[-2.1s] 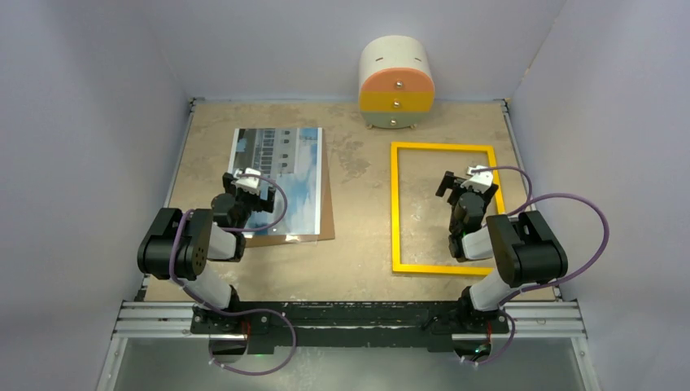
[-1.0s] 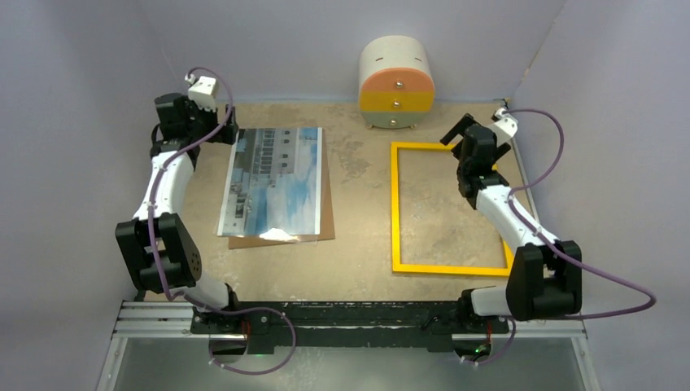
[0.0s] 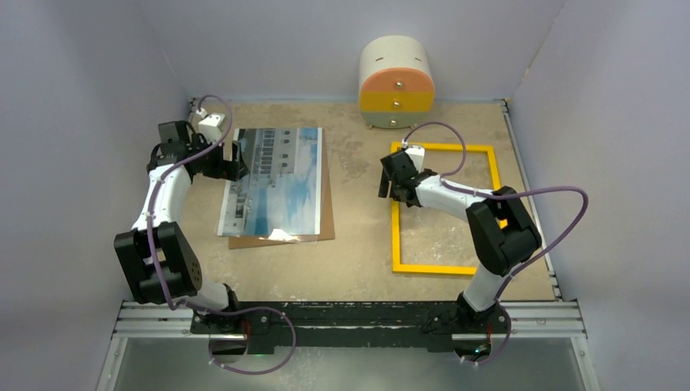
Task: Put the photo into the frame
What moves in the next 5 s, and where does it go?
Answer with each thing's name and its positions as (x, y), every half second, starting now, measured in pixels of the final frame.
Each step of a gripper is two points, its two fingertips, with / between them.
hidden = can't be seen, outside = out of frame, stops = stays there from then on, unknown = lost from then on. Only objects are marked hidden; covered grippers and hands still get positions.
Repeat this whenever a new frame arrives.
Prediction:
yellow wooden picture frame: (447, 206) (447, 206) (426, 208) (386, 195) (346, 181) (320, 181) (329, 179) (343, 175) (361, 171) (375, 174) (375, 184)
robot's left gripper: (222, 164)/(248, 170) (238, 175)/(262, 184) (241, 176)/(265, 186) (243, 177)/(266, 186) (247, 164)/(269, 175) (252, 156)/(274, 169) (270, 136)/(292, 154) (313, 127)/(334, 149) (318, 128)/(339, 150) (308, 147)/(329, 169) (300, 156)/(321, 178)
robot's right gripper: (389, 191)/(416, 195) (390, 199)/(408, 202) (380, 196)/(383, 197) (337, 180)/(341, 181) (304, 146)/(307, 148) (287, 143)/(290, 146) (307, 136)/(309, 141) (331, 130)/(336, 141) (355, 120)/(362, 127) (387, 129)/(394, 132) (406, 154)/(413, 156)

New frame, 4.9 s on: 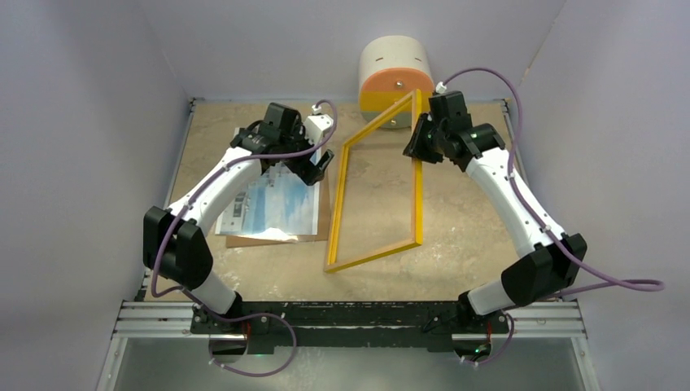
yellow wooden picture frame: (378, 183) (362, 191) (362, 203) (365, 209) (371, 213) (378, 217) (381, 218) stops
brown backing board: (277, 187) (264, 181) stops
robot's left gripper: (302, 155)/(323, 177) (282, 160)/(304, 180) (272, 185)/(293, 204) (284, 186)/(303, 208) (292, 190)/(309, 214) (302, 196)/(317, 221) (298, 179)/(314, 202) (197, 129)/(226, 139) (170, 144)/(200, 151) (180, 153)/(210, 161) (188, 162)/(217, 174)
robot's right gripper: (406, 153)/(412, 155) (401, 171)/(408, 173) (412, 200)/(418, 201) (414, 211)/(420, 212) (416, 210)/(427, 212) (418, 209)/(435, 214) (416, 179)/(441, 189) (315, 148)/(340, 152) (300, 162)/(322, 169) (296, 160)/(316, 169) (301, 151)/(318, 164)

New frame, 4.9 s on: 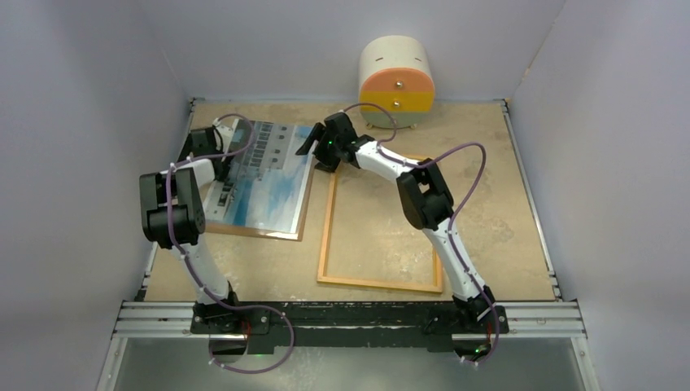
clear plastic sheet: (262, 177) (263, 177) (263, 177) (263, 177) (263, 175) (261, 175) (284, 179) (322, 194) (358, 213) (361, 218) (368, 219)
robot's left gripper: (188, 163)/(216, 174) (189, 160)/(216, 173) (189, 159)/(216, 173) (191, 158)/(217, 174) (192, 158)/(217, 174) (192, 159)/(218, 174) (190, 161)/(218, 175) (230, 148)/(255, 167) (277, 179)/(294, 203) (287, 182)/(303, 208) (287, 190)/(302, 216)
robot's right gripper: (299, 154)/(316, 166) (308, 144)/(325, 156) (309, 140)/(322, 149) (305, 143)/(317, 150) (301, 134)/(312, 140) (290, 139)/(299, 146) (302, 153)/(302, 153) (375, 175)/(375, 175) (406, 197)/(406, 197) (400, 204)/(419, 211) (401, 224)/(424, 235)

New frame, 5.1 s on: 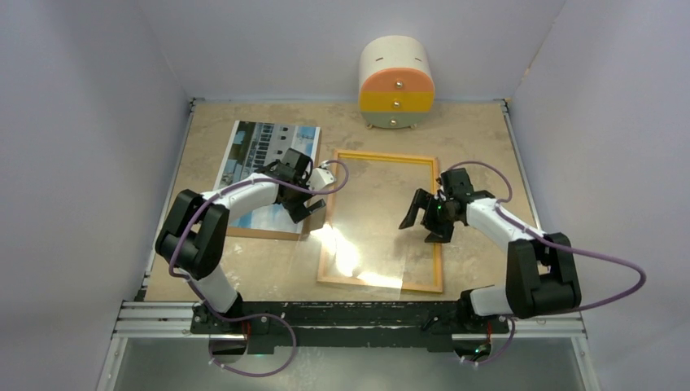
yellow wooden picture frame: (383, 219) (383, 219) (383, 219) (383, 219) (383, 219) (383, 219) (383, 219) (383, 219) (383, 219) (372, 219) (360, 219)
clear plastic sheet: (369, 219) (369, 219) (370, 219) (376, 217) (380, 217) (381, 217) (383, 217) (383, 217) (383, 217) (373, 217) (360, 214)
robot's right gripper: (401, 226)/(424, 239) (391, 235)/(407, 248) (389, 235)/(399, 245) (394, 223)/(396, 225) (399, 224)/(399, 224) (410, 219)/(410, 219) (416, 215)/(416, 215) (417, 213)/(417, 213) (417, 212)/(417, 212) (406, 216)/(406, 216) (395, 211)/(395, 211)

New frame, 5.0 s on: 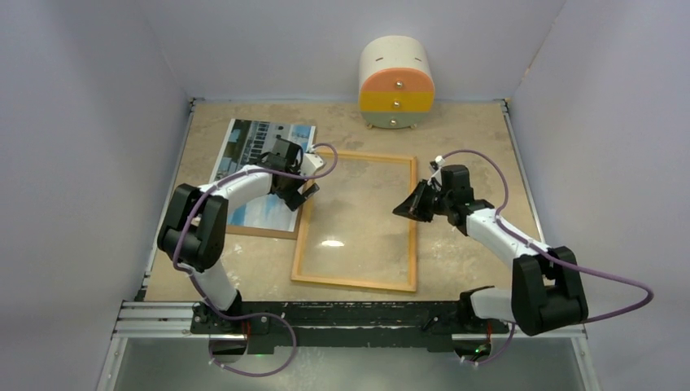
clear plastic sheet: (359, 214) (352, 205) (347, 200) (347, 207) (352, 213) (354, 217) (354, 217) (355, 218) (355, 218) (354, 216) (352, 212)
robot's left gripper: (278, 181)/(297, 204) (273, 179)/(293, 200) (237, 153)/(264, 170) (242, 171)/(266, 187) (256, 182)/(279, 200) (258, 180)/(280, 199) (263, 186)/(285, 205) (267, 187)/(288, 206) (269, 187)/(290, 206) (274, 186)/(294, 206) (275, 185)/(295, 206)
robot's right gripper: (393, 211)/(393, 211) (383, 195)/(383, 195) (374, 185)/(374, 185) (376, 206)/(376, 206) (384, 210)/(384, 210) (387, 217)/(387, 217) (388, 217)/(388, 217) (390, 221)/(390, 221) (390, 220)/(390, 220) (386, 211)/(386, 211) (383, 206)/(383, 206)

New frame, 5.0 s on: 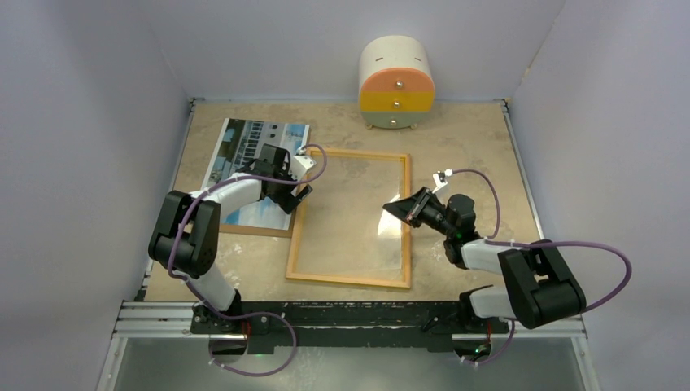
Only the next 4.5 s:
yellow wooden picture frame: (353, 217) (352, 216) (351, 216) (351, 216) (351, 216) (351, 216) (351, 216) (351, 216) (365, 217) (366, 217)
clear plastic sheet: (351, 212) (351, 214) (351, 215) (351, 216) (351, 216) (351, 216) (351, 216) (351, 216) (365, 217) (366, 217)
robot's left gripper: (275, 185)/(295, 206) (274, 185)/(295, 206) (273, 185)/(294, 205) (273, 185)/(294, 205) (273, 185)/(293, 205) (273, 185)/(293, 205) (273, 185)/(293, 205) (273, 184)/(294, 205) (286, 186)/(304, 209) (275, 161)/(296, 181)
robot's right gripper: (383, 206)/(383, 206) (384, 212)/(384, 212) (378, 214)/(383, 217) (372, 212)/(394, 220) (377, 213)/(401, 219) (382, 210)/(408, 216) (378, 217)/(400, 222) (377, 217)/(399, 221) (379, 213)/(403, 218) (358, 175)/(385, 181)

